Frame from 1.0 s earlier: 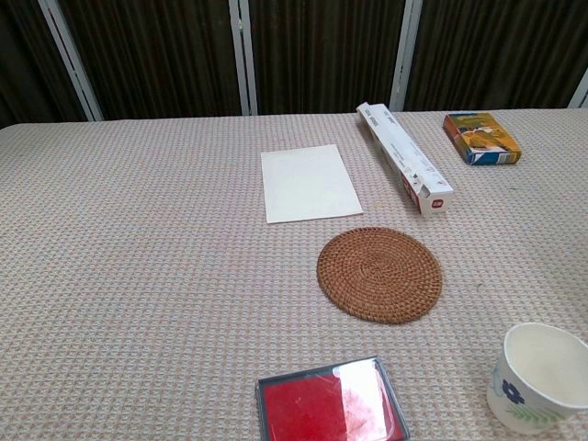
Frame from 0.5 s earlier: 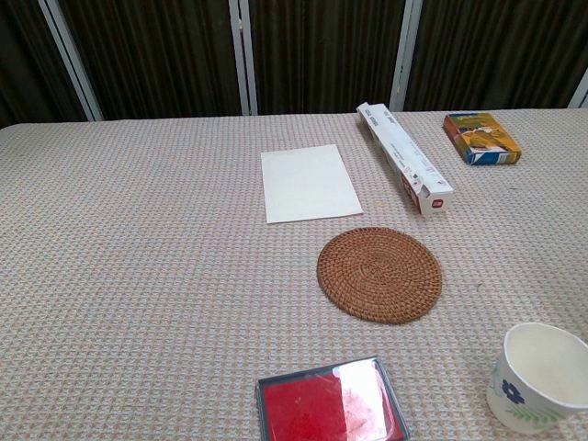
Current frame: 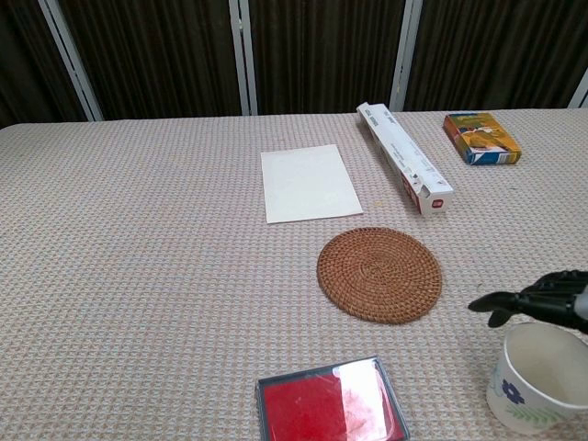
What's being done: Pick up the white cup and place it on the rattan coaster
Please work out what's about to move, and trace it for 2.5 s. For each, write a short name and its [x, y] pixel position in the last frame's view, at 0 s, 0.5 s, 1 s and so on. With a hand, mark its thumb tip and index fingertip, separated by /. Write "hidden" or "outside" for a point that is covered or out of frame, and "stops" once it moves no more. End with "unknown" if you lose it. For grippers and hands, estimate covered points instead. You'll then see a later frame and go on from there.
white floral paper cup: [539, 378] [537, 383] [483, 265] [437, 238] [389, 243] [389, 244]
five-fingered robot hand: [565, 439]/[470, 307] [522, 401]/[451, 341] [464, 284]/[406, 231] [422, 249]/[382, 208] [381, 274]/[329, 197] [469, 243]/[395, 131]

